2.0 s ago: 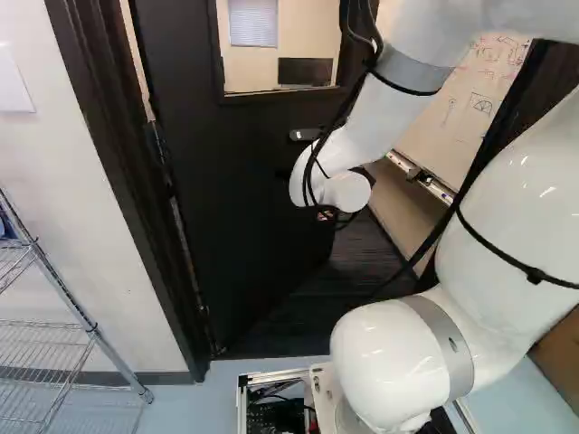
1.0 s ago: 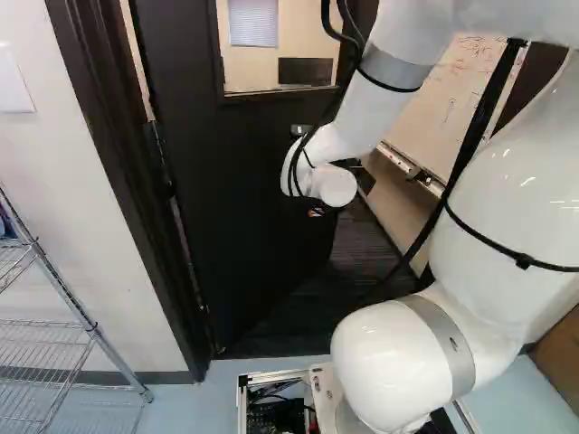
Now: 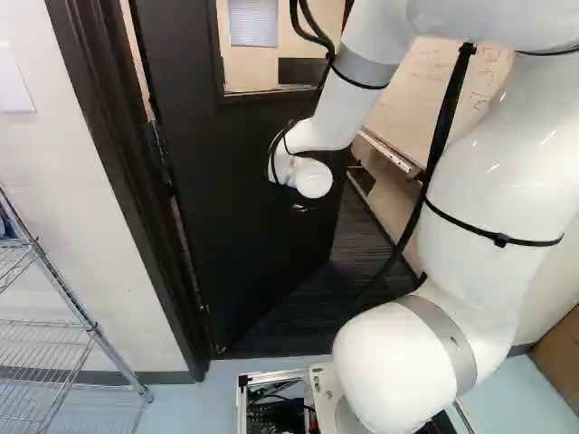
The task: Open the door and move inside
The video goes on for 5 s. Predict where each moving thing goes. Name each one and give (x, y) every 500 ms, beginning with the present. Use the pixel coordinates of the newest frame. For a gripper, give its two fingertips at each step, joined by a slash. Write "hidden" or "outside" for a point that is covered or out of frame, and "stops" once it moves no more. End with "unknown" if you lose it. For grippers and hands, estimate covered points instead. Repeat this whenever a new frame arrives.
dark door with window: (253, 149) (250, 148) (245, 147) (238, 146) (231, 144) (222, 143) (212, 143) (202, 143) (192, 144) (186, 146) (183, 147)
robot's right gripper: (285, 160)/(319, 169) (276, 159)/(310, 167) (268, 157)/(301, 165) (259, 156)/(292, 163) (249, 154)/(282, 160) (238, 153)/(271, 158) (228, 152)/(261, 155) (218, 151)/(251, 153) (210, 151)/(243, 151) (207, 151)/(240, 151) (204, 152)/(237, 150)

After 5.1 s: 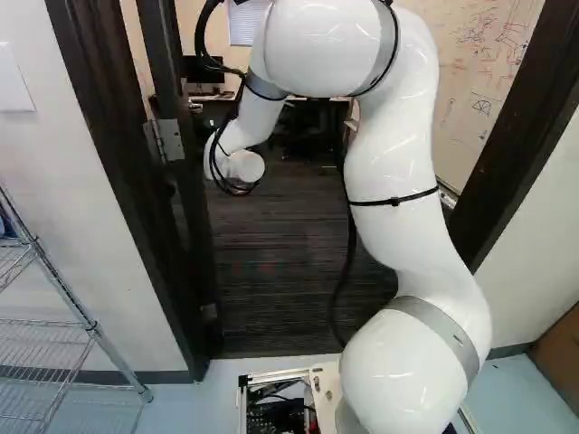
robot's right gripper: (204, 152)/(237, 150) (203, 152)/(236, 150) (211, 152)/(244, 150) (221, 153)/(254, 151) (232, 152)/(264, 151) (240, 153)/(272, 152) (246, 155)/(278, 153) (252, 158)/(284, 154) (259, 160)/(291, 155) (269, 161)/(302, 157) (276, 162)/(309, 158)

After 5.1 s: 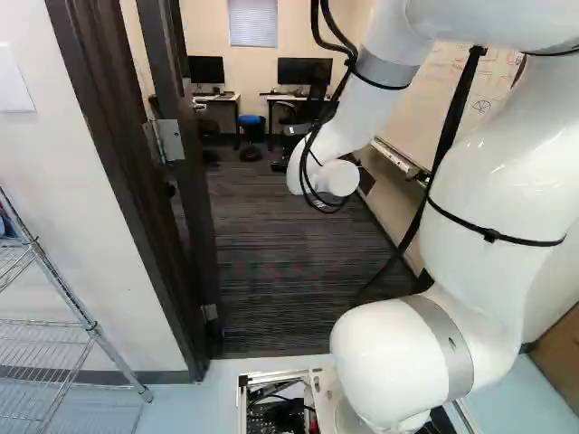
dark door with window: (185, 146) (185, 146) (185, 146) (185, 146) (185, 147) (184, 149) (175, 154) (161, 162) (142, 170) (119, 180) (102, 197)
robot's right gripper: (276, 163)/(310, 158) (280, 166)/(314, 163) (287, 176)/(323, 173) (295, 188)/(332, 185) (299, 195)/(338, 193) stops

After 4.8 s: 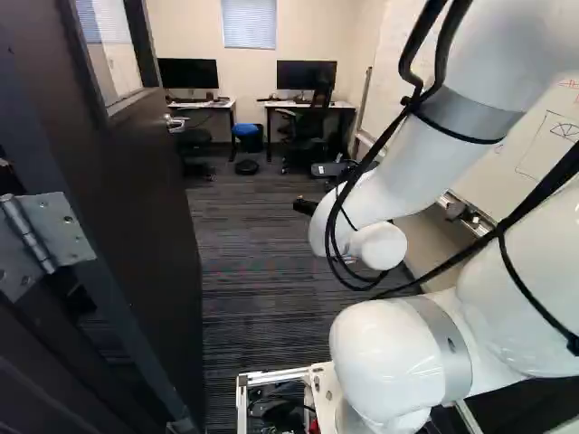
dark door with window: (107, 187) (95, 211) (88, 230) (85, 238) (78, 251) (70, 276) (62, 301) (54, 329) (45, 359) (37, 389) (32, 407)

